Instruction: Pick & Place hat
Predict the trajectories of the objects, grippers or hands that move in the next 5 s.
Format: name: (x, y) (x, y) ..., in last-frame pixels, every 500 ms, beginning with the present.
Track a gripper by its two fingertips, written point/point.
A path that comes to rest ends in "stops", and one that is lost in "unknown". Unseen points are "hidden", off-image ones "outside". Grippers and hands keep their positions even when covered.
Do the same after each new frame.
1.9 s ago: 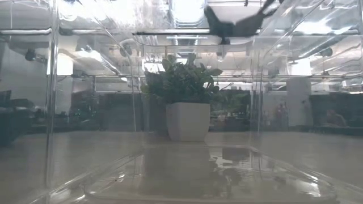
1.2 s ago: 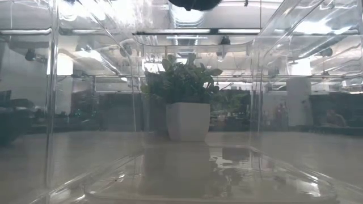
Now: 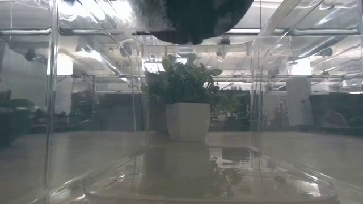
black cap: (194, 12) (221, 116) (221, 117) (221, 117) (221, 117) (221, 117) (221, 117) (221, 117) (220, 117) stops
robot's left gripper: outside outside outside outside outside (35, 59)/(4, 46) (11, 88)/outside (4, 107)/outside outside outside outside

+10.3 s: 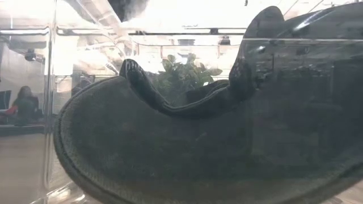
black cap: (218, 118) (218, 118) (218, 118) (218, 119) (217, 123) (217, 127) stops
black cap: (116, 5) (145, 5) (148, 13) (156, 18) (174, 36) (162, 57) stops
robot's right gripper: outside outside outside outside outside outside outside outside outside (213, 2)/(213, 2) (256, 27)/(256, 27)

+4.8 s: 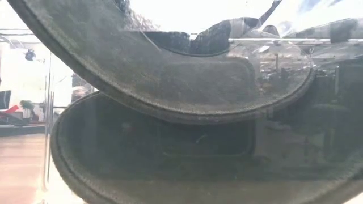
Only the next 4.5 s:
robot's left gripper: (90, 2)/(90, 2) (89, 12)/(89, 12) (83, 28)/(83, 28) (81, 53)/(81, 53) (82, 66)/(82, 66) stops
robot's right gripper: (248, 26)/(248, 26) (275, 23)/(275, 23) (291, 27)/(291, 27) (292, 42)/(292, 42) (291, 48)/(291, 48) stops

